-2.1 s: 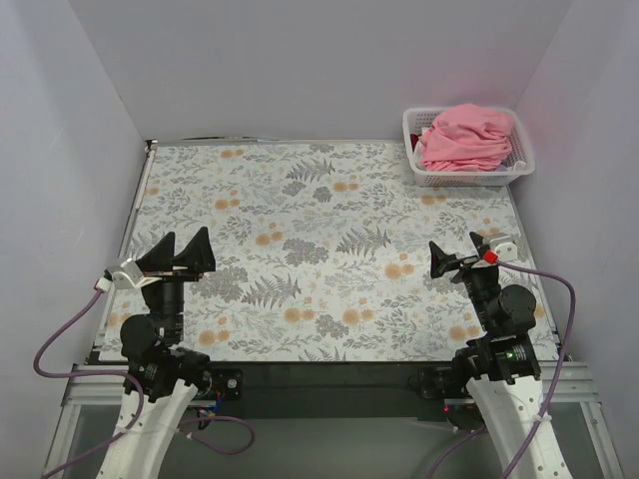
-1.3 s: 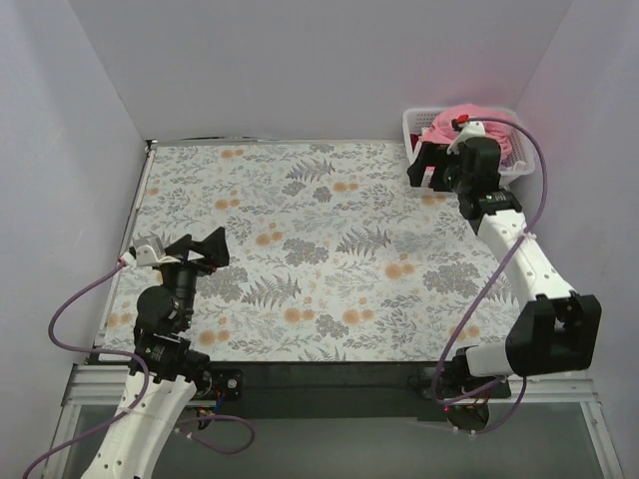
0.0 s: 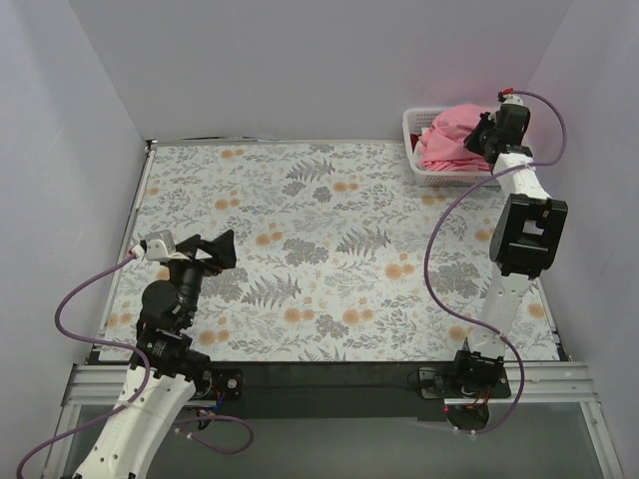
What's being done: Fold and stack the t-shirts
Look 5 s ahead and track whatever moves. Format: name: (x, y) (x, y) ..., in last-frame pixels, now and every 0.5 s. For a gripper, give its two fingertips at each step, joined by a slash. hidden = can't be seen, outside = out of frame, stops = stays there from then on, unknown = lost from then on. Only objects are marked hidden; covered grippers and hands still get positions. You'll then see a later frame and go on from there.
pink t-shirt: (465, 139) (465, 139) (465, 137) (450, 143) (347, 220) (325, 240) (326, 241) (326, 241) (326, 240) (326, 240) (321, 238)
robot's left gripper: (215, 239)/(226, 223) (216, 240)/(227, 224) (217, 240)/(230, 224) (216, 240)/(228, 224) (214, 239)/(226, 224) (217, 241)/(230, 225) (270, 261)/(283, 239) (305, 275)/(317, 254) (318, 263)/(325, 248) (325, 246)/(325, 246) (315, 200)/(315, 200)
robot's right gripper: (469, 138)/(469, 138) (465, 144)/(482, 152) (470, 141)/(470, 141) (488, 71)/(488, 71) (363, 141)/(363, 141) (352, 197)/(363, 189) (383, 243)/(403, 236) (383, 266)/(402, 258) (384, 273)/(404, 265) (384, 274)/(403, 266) (372, 276)/(396, 267)

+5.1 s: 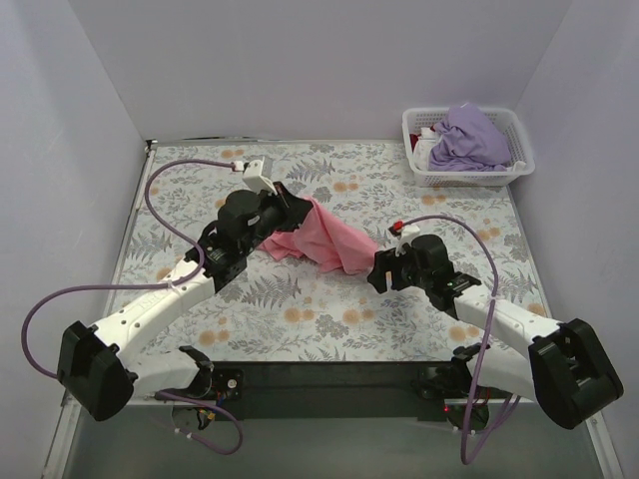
pink t-shirt: (319, 237) (296, 217) (274, 222) (262, 215) (277, 160) (295, 198) (299, 224) (298, 225) (304, 229) (317, 238) (326, 249)
robot's left gripper: (314, 201)/(314, 201) (277, 140)/(277, 140) (246, 159)/(246, 159) (224, 152)/(224, 152) (195, 83)/(195, 83) (207, 164)/(207, 164) (218, 219)/(218, 219) (209, 223)/(209, 223) (216, 234)/(216, 234) (241, 259)/(241, 259) (244, 261)/(251, 242)
robot's right gripper: (368, 276)/(391, 268) (364, 274)/(384, 265) (325, 271)/(343, 258) (315, 248)/(316, 247) (357, 150)/(357, 150) (377, 216)/(401, 199) (387, 257)/(410, 248) (386, 246)/(407, 246) (355, 235)/(374, 231) (382, 265)/(399, 261) (390, 269)/(416, 265)

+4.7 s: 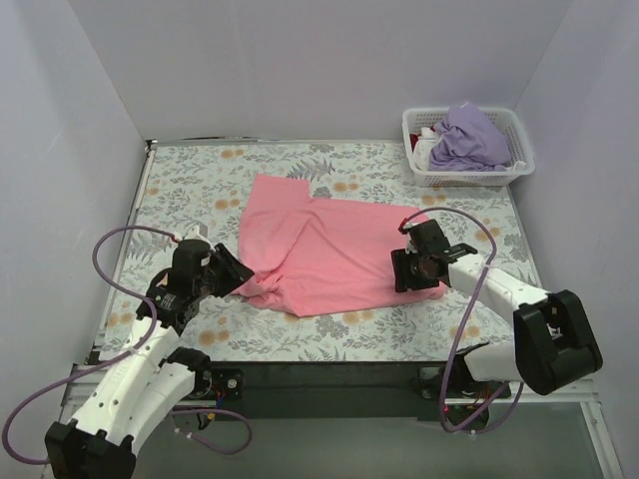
pink t-shirt: (326, 249) (326, 249) (326, 249) (326, 249) (326, 249) (330, 254) (334, 259) stops
robot's left gripper: (250, 274)/(252, 267) (248, 220)/(257, 203) (258, 186)/(267, 176) (258, 184)/(267, 175) (264, 180)/(264, 180) (256, 196)/(256, 196) (237, 205)/(237, 205) (235, 210)/(235, 210) stops
robot's right gripper: (396, 288)/(416, 285) (389, 270)/(415, 265) (383, 280)/(408, 273) (382, 284)/(406, 277) (383, 282)/(407, 275) (406, 249)/(432, 247) (414, 229)/(433, 225) (404, 212)/(415, 208) (406, 219)/(415, 216) (414, 219)/(416, 218) (444, 198)/(458, 197)

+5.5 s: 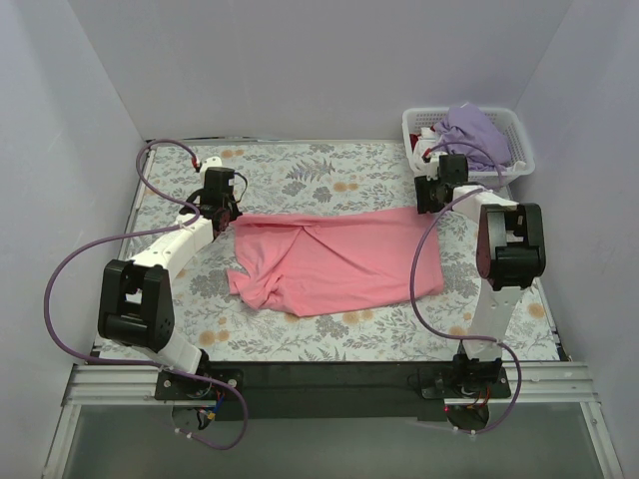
pink t-shirt: (334, 260) (334, 260) (334, 260) (334, 260) (334, 260) (309, 166) (270, 156) (287, 238) (306, 283) (310, 276) (310, 272)
robot's left gripper: (231, 210)/(231, 210) (231, 210)/(231, 210) (231, 210)/(231, 210) (231, 211)/(231, 211) (223, 204)/(223, 204) (170, 79)/(170, 79) (32, 75)/(32, 75) (124, 80)/(124, 80) (216, 186)/(216, 186) (224, 187)/(224, 187) (223, 173)/(223, 173)
robot's right gripper: (419, 207)/(437, 205) (420, 206)/(432, 205) (421, 205)/(431, 205) (419, 207)/(430, 206) (418, 208)/(418, 208) (438, 89)/(438, 89) (493, 122)/(493, 122) (466, 143)/(466, 143) (415, 203)/(415, 203) (412, 197)/(412, 197) (416, 187)/(416, 187)

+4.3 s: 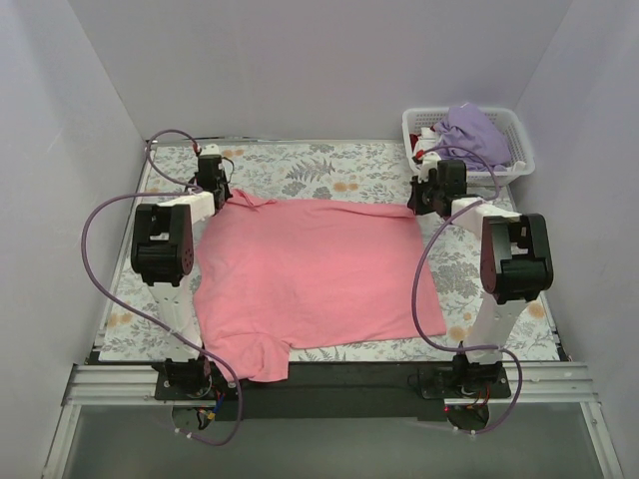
pink t-shirt: (310, 277) (310, 273) (310, 270) (311, 274) (312, 277) (312, 283) (312, 289) stops
robot's left gripper: (223, 191)/(223, 191) (223, 174)/(223, 174) (225, 171)/(225, 171) (222, 191)/(222, 191) (214, 196)/(214, 196) (204, 216)/(204, 216) (210, 245)/(210, 245) (210, 245)/(210, 245) (210, 252)/(210, 252) (212, 264)/(213, 261) (207, 266)/(210, 247)
robot's right gripper: (411, 202)/(411, 202) (414, 190)/(414, 190) (417, 183)/(417, 183) (419, 199)/(419, 199) (423, 210)/(423, 210) (426, 218)/(426, 218) (425, 229)/(425, 229) (419, 236)/(422, 236) (417, 239)/(431, 239) (411, 235)/(429, 236) (407, 235)/(424, 235)

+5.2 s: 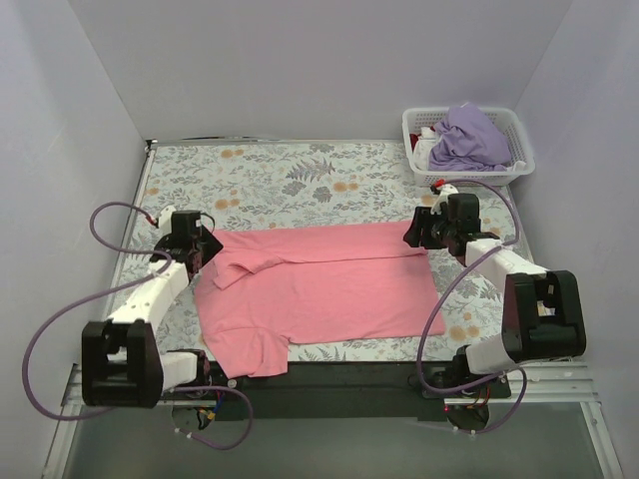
pink t-shirt: (312, 290) (312, 290) (313, 284) (314, 275) stops
robot's left gripper: (208, 257)/(211, 241) (207, 235)/(209, 228) (207, 229)/(207, 229) (213, 213)/(214, 209) (230, 220)/(237, 198) (252, 256)/(257, 236) (257, 253)/(261, 238) (264, 250)/(267, 239) (277, 242)/(278, 239) (267, 243)/(269, 235) (258, 251)/(261, 241)
robot's right gripper: (405, 236)/(422, 237) (402, 224)/(417, 225) (412, 221)/(421, 224) (420, 212)/(429, 216) (404, 222)/(420, 225) (377, 261)/(395, 257) (378, 265)/(396, 260) (379, 266)/(396, 261) (379, 267)/(396, 262) stops

